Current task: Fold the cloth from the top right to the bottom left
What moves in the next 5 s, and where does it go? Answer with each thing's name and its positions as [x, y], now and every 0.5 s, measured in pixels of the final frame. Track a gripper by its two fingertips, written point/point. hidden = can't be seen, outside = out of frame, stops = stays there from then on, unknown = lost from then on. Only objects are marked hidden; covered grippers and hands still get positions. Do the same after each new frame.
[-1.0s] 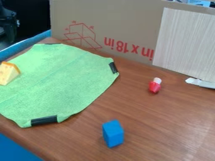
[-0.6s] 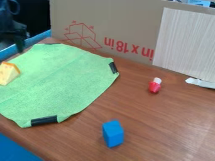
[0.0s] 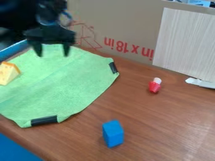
green cloth: [52, 82] [52, 82] [52, 82] [52, 82] [49, 83] [45, 84] [41, 84] [33, 83] [26, 82] [21, 84] [17, 85]
black robot gripper: [40, 56]/[66, 56] [78, 61]/[102, 61] [94, 66]/[116, 67] [100, 69]/[117, 71] [90, 64]/[102, 66] [77, 57]/[85, 59] [63, 50]/[69, 52] [29, 53]/[34, 55] [9, 55]/[13, 56] outside outside

